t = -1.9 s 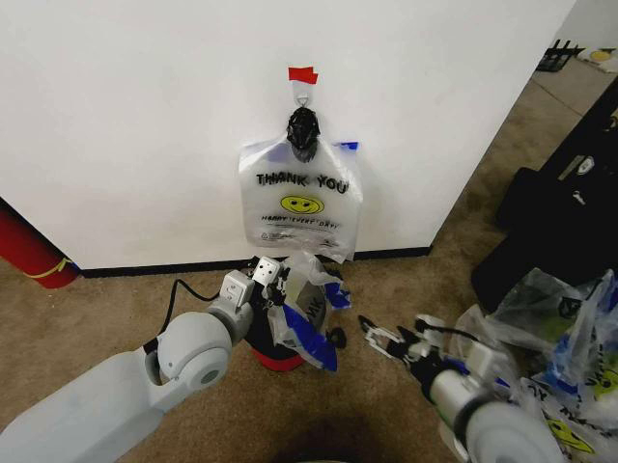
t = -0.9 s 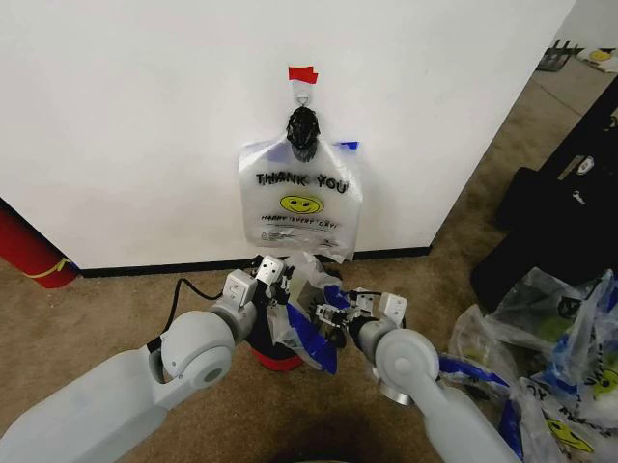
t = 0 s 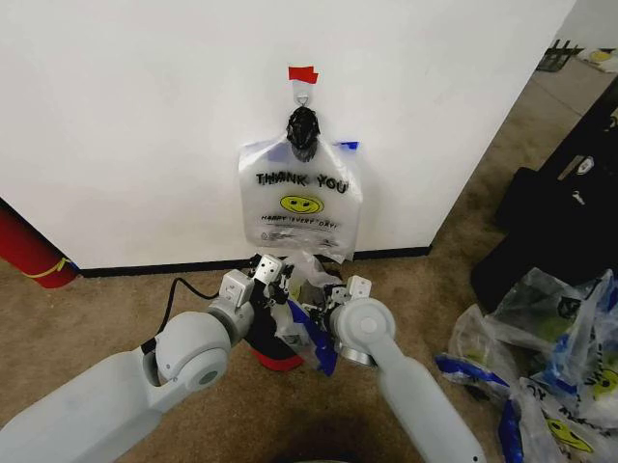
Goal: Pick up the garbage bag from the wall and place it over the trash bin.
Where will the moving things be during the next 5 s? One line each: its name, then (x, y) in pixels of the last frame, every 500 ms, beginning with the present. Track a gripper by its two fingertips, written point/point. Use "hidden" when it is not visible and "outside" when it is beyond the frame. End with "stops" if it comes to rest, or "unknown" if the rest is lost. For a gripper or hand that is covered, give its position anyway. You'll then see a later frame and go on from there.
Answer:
clear plastic bag with blue trim: (309, 310) (306, 309) (305, 306) (303, 303) (303, 303) (302, 302) (309, 300) (315, 295) (315, 292) (310, 293) (315, 295)
red trash bin with black rim: (281, 324) (281, 324) (284, 322) (286, 321) (294, 324) (303, 328) (314, 323) (322, 315) (324, 314) (319, 315) (323, 310)
robot's left gripper: (293, 266)/(293, 266) (291, 266)/(291, 266) (291, 267)/(292, 267) (261, 261)/(261, 261) (243, 272)/(243, 272) (231, 277)/(231, 277) (241, 252)/(261, 259) (242, 309)/(283, 316) (268, 305)/(304, 304) (273, 302)/(290, 301) (278, 300)/(279, 300)
robot's right gripper: (334, 323)/(302, 312) (326, 321)/(308, 315) (318, 320)/(317, 320) (325, 317)/(325, 317) (338, 322)/(337, 321) (343, 326)/(343, 326) (353, 324)/(352, 324) (361, 318)/(360, 318) stops

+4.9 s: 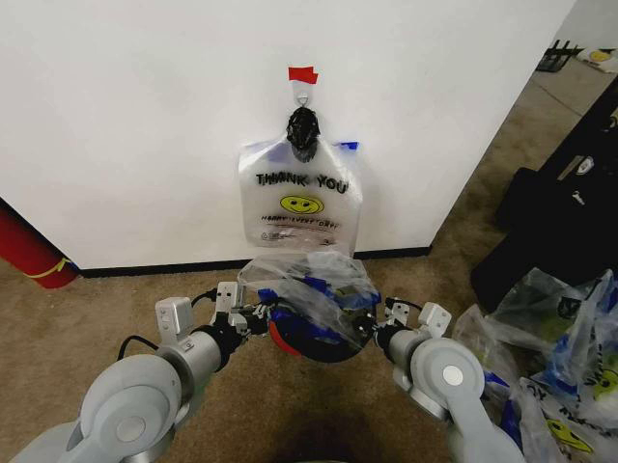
clear plastic bag with blue trim: (312, 296) (326, 292) (328, 296) (324, 306) (326, 310) (330, 310) (322, 318) (316, 322) stops
red trash bin with black rim: (322, 313) (330, 295) (328, 293) (324, 302) (328, 307) (334, 307) (325, 313) (318, 316) stops
robot's left gripper: (278, 299)/(279, 299) (280, 328)/(280, 328) (284, 351)/(284, 351) (267, 333)/(267, 333) (237, 324)/(258, 328) (263, 269)/(303, 296) (295, 283)/(319, 326) (317, 298)/(329, 340) (324, 297)/(333, 324) (326, 301)/(331, 327) (329, 310)/(330, 315)
robot's right gripper: (360, 319)/(360, 319) (369, 308)/(369, 308) (366, 305)/(366, 305) (359, 318)/(358, 318) (366, 316)/(366, 316) (373, 318)/(373, 318) (354, 323)/(354, 323) stops

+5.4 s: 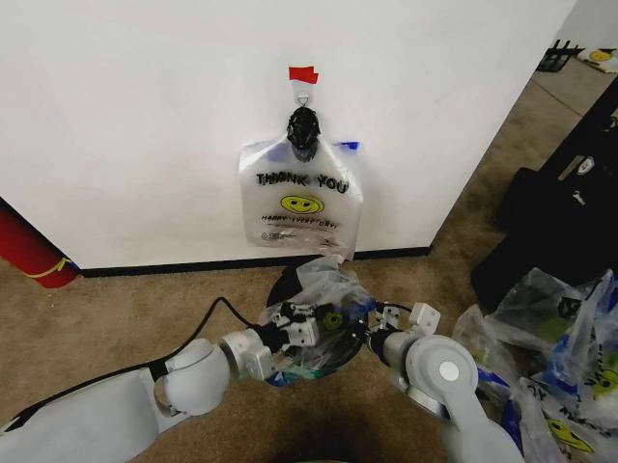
clear plastic bag with blue trim: (314, 321) (306, 323) (302, 322) (307, 316) (336, 302) (359, 292) (364, 290) (363, 291) (359, 290) stops
red trash bin with black rim: (314, 317) (310, 324) (307, 327) (310, 321) (335, 307) (356, 299) stops
robot's left gripper: (330, 307)/(330, 308) (315, 245)/(315, 245) (279, 239)/(279, 239) (250, 255)/(250, 256) (245, 236)/(266, 241) (279, 300)/(301, 291) (291, 310)/(310, 301) (299, 310)/(308, 306) (304, 307)/(304, 307) (286, 320)/(286, 320) (267, 303)/(269, 302)
robot's right gripper: (351, 327)/(351, 327) (347, 331)/(347, 331) (346, 333)/(346, 333) (348, 318)/(347, 318) (363, 316)/(363, 316) (392, 316)/(392, 316) (395, 311)/(395, 311) stops

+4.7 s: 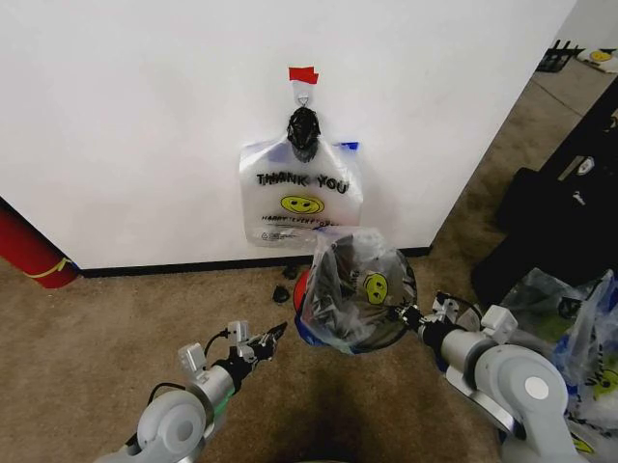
clear plastic bag with blue trim: (354, 289) (356, 295) (347, 294) (338, 294) (332, 294) (330, 297) (336, 295) stops
red trash bin with black rim: (357, 296) (360, 302) (351, 300) (342, 299) stops
robot's left gripper: (285, 325)/(285, 325) (264, 280)/(274, 279) (317, 294)/(321, 296) (338, 292)/(338, 293) (337, 289)/(337, 289) (339, 295)/(339, 295) (336, 296)/(336, 296) (339, 275)/(339, 275) (353, 270)/(353, 270) (330, 271)/(331, 271) (340, 280)/(340, 281)
robot's right gripper: (394, 308)/(393, 308) (396, 310)/(396, 310) (387, 300)/(386, 300) (377, 296)/(377, 296) (376, 298)/(376, 298) stops

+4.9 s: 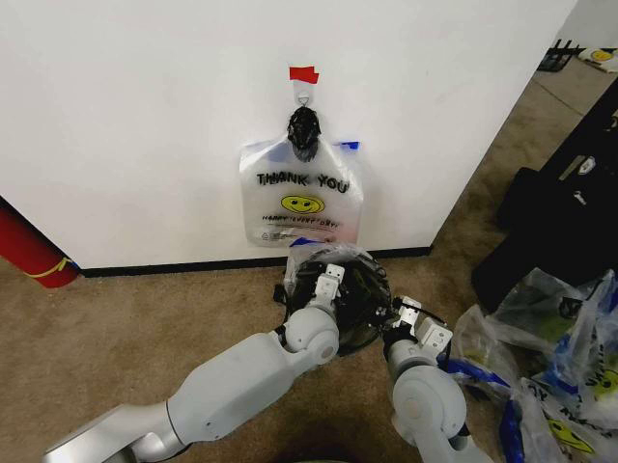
clear plastic bag with blue trim: (337, 297) (334, 300) (331, 302) (330, 305) (329, 307) (329, 308) (330, 307) (330, 306) (328, 306) (330, 306) (336, 313)
red trash bin with black rim: (340, 302) (337, 305) (334, 307) (333, 311) (333, 311) (332, 311) (333, 310) (334, 308) (333, 308) (334, 308) (340, 316)
robot's left gripper: (338, 277)/(338, 277) (344, 283)/(344, 283) (341, 288)/(341, 288) (358, 295)/(369, 300) (303, 253)/(336, 256) (274, 260)/(308, 255) (276, 257)/(297, 253) (289, 257)/(292, 256) (284, 258)/(284, 258) (277, 257)/(283, 255) (242, 250)/(267, 243)
robot's right gripper: (379, 302)/(379, 302) (369, 305)/(368, 305) (368, 305)/(368, 305) (373, 307)/(373, 307) (369, 308)/(369, 308) (372, 309)/(372, 309) (372, 306)/(372, 306) (374, 307)/(374, 306) (372, 308)/(372, 308) (369, 309)/(369, 309) (381, 321)/(381, 321)

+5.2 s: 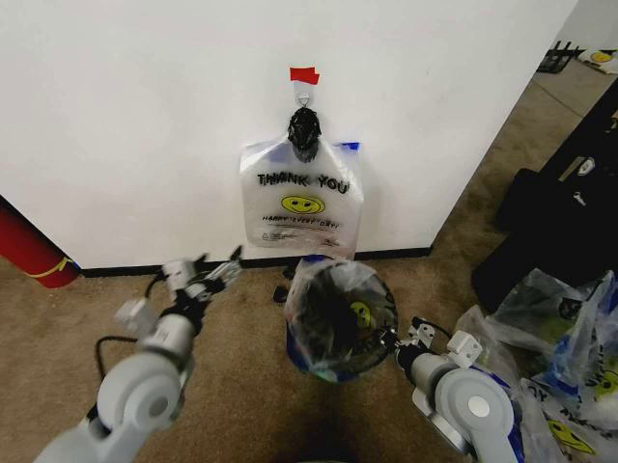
clear plastic bag with blue trim: (339, 317) (321, 328) (307, 334) (301, 335) stops
red trash bin with black rim: (343, 320) (324, 327) (310, 333) (304, 334) stops
robot's left gripper: (199, 255)/(233, 248) (126, 289)/(172, 280) (118, 297)/(165, 287) (129, 297)/(175, 288) (132, 294)/(178, 285) (153, 291)/(200, 287) (164, 286)/(214, 285) (172, 285)/(221, 285) (170, 287)/(219, 286) stops
robot's right gripper: (378, 333)/(378, 333) (356, 339)/(355, 338) (350, 341)/(347, 339) (355, 344)/(340, 331) (367, 338)/(340, 322) (438, 293)/(397, 289) (499, 304)/(442, 298) (502, 299)/(444, 291) (499, 298)/(441, 290) (493, 301)/(436, 294) (488, 305)/(432, 297)

